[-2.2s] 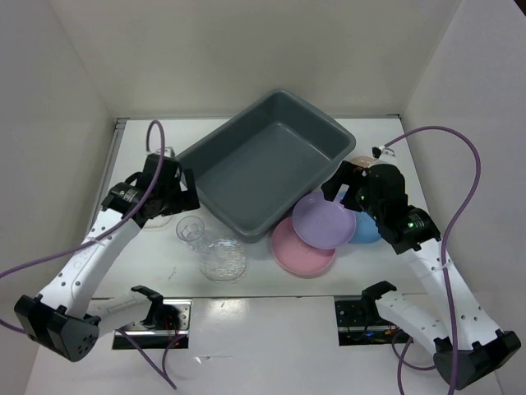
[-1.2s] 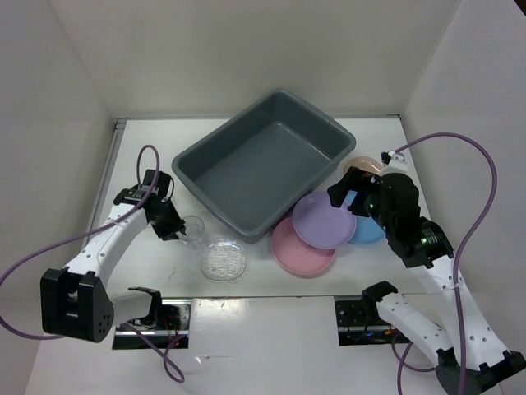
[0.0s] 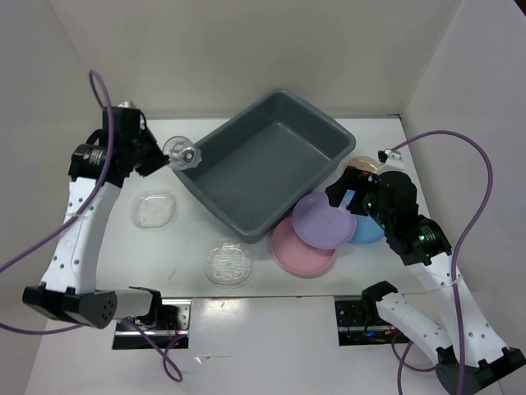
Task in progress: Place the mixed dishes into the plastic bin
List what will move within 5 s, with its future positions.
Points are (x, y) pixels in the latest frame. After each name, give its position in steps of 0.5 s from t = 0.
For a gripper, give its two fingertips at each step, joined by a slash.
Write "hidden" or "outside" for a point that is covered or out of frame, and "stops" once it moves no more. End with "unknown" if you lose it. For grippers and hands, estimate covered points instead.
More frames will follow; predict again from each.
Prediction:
clear plastic cup: (182, 153) (210, 149) (215, 169) (208, 174) stops
purple plate: (324, 220) (324, 220) (324, 220) (324, 220) (324, 220) (324, 220) (323, 217) (322, 212) (329, 202) (324, 165) (289, 135)
robot's left gripper: (168, 161)/(168, 161) (201, 155)/(201, 155) (201, 170)/(202, 170) (202, 163)/(208, 161) (204, 137)/(212, 133) (209, 164)/(217, 160) (209, 160)/(218, 156) (206, 159)/(215, 154) (207, 161)/(216, 156) (204, 158)/(214, 153) (201, 164)/(213, 158)
robot's right gripper: (328, 188)/(355, 194) (331, 188)/(357, 195) (330, 192)/(355, 200) (331, 189)/(355, 201) (344, 206)/(362, 218) (351, 214)/(363, 221) (350, 223)/(356, 226) (352, 223)/(352, 223) (362, 231)/(362, 231) (361, 176)/(361, 176) (311, 147)/(311, 147)

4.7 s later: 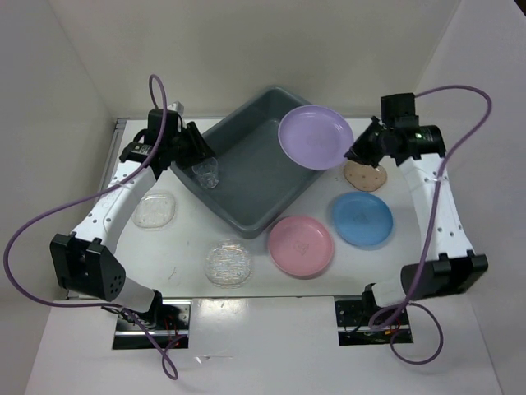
purple plate: (316, 137) (272, 134) (270, 142) (272, 152) stops
pink plate: (301, 245) (301, 245) (301, 245) (301, 245) (301, 245) (301, 245) (301, 245) (300, 245) (294, 246) (292, 244) (290, 257)
robot's left gripper: (203, 159)/(214, 154) (200, 165)/(212, 159) (196, 167)/(209, 161) (196, 168)/(209, 162) (196, 170)/(209, 164) (197, 172)/(210, 166) (199, 179)/(212, 173) stops
robot's right gripper: (346, 156)/(346, 156) (302, 143)/(302, 143) (296, 145)/(296, 145) (292, 142)/(303, 146) (315, 153)/(335, 158) (323, 238)/(342, 245) (320, 262)/(334, 270) (316, 263)/(324, 268) (317, 266)/(317, 266) stops

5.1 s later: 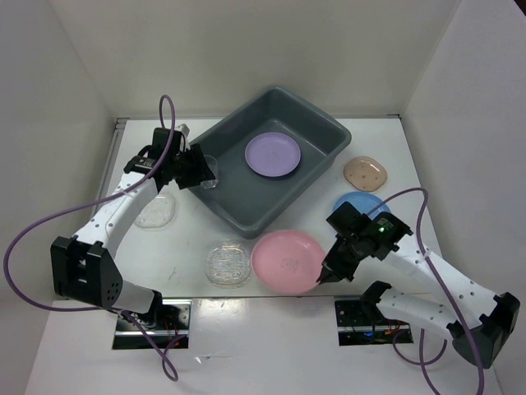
pink plate: (289, 262) (261, 263) (274, 161) (269, 139) (271, 148) (272, 153) stops
robot's left gripper: (201, 182)/(214, 177) (200, 182)/(213, 177) (180, 167)/(196, 163) (176, 175)/(192, 170) (176, 176)/(192, 172) (177, 178)/(193, 173) (179, 179)/(195, 174) (182, 187)/(198, 182) stops
robot's right gripper: (319, 281)/(319, 281) (299, 272)/(299, 272) (300, 178)/(300, 178) (291, 142)/(291, 142) (294, 154)/(298, 156) (296, 138)/(314, 144) (375, 168)/(394, 178) (357, 193)/(369, 200) (338, 196)/(345, 201) (335, 201)/(341, 205) (336, 205)/(340, 208)

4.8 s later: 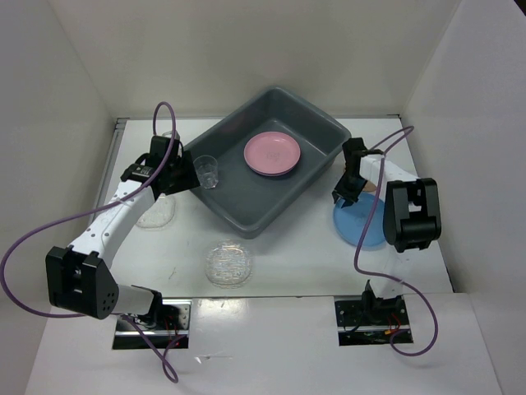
blue plate: (362, 219) (366, 221) (350, 179) (326, 124) (293, 136) (275, 150) stops
robot's right gripper: (337, 203)/(342, 206) (340, 206)/(340, 206) (352, 188)/(352, 188) (308, 100)/(308, 100) (275, 118)/(275, 118) (253, 143)/(258, 144) (269, 116)/(293, 121) (378, 159)/(392, 173) (377, 179)/(383, 186) (371, 189)/(376, 196) (368, 191)/(370, 195)

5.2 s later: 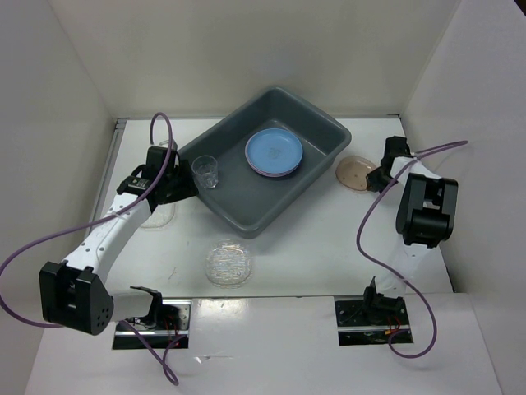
translucent brown dish: (357, 173) (356, 139) (312, 120) (278, 152) (275, 150) stops
clear squarish dish: (154, 210) (154, 210) (154, 210) (154, 210) (154, 210) (154, 210) (154, 210) (153, 210) (143, 200) (142, 144) (208, 133)
robot's left gripper: (180, 195)/(196, 190) (180, 193)/(196, 189) (180, 192)/(196, 187) (175, 192)/(192, 187) (139, 198)/(163, 182) (123, 228)/(134, 213) (134, 228)/(140, 218) (138, 226)/(141, 221) (131, 218)/(131, 218) (114, 153)/(114, 153) (216, 149)/(216, 149)
robot's right gripper: (369, 189)/(369, 189) (395, 150)/(395, 150) (309, 131)/(309, 131) (288, 153)/(300, 158) (300, 130)/(318, 136) (319, 167)/(338, 172) (319, 171)/(338, 176) (321, 173)/(341, 179) (322, 172)/(342, 178) (319, 172)/(338, 178) (317, 172)/(335, 179)

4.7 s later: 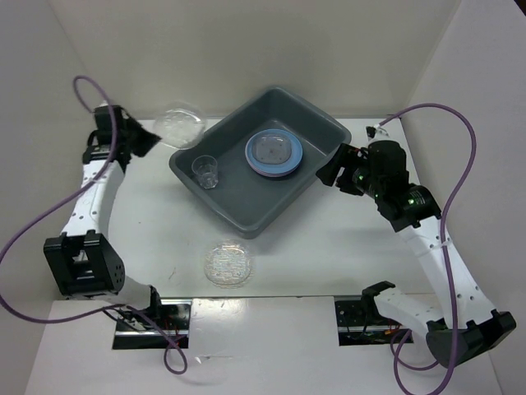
clear squarish dish: (179, 127) (231, 137) (266, 145) (274, 147) stops
robot's left gripper: (159, 138)/(159, 138) (230, 154)/(230, 154) (247, 150)/(247, 150) (257, 141)/(270, 131) (202, 108)/(217, 96) (194, 149)/(209, 136) (190, 154)/(206, 142) (190, 160)/(206, 148) (189, 161)/(206, 150) (188, 163)/(204, 152) (187, 166)/(204, 155)
robot's right gripper: (318, 172)/(337, 178) (318, 174)/(335, 181) (322, 182)/(338, 191) (320, 196)/(336, 204) (294, 233)/(310, 234) (272, 276)/(288, 276) (282, 267)/(293, 273) (285, 265)/(294, 272) (261, 258)/(274, 263) (244, 272)/(256, 276) (240, 275)/(244, 277)

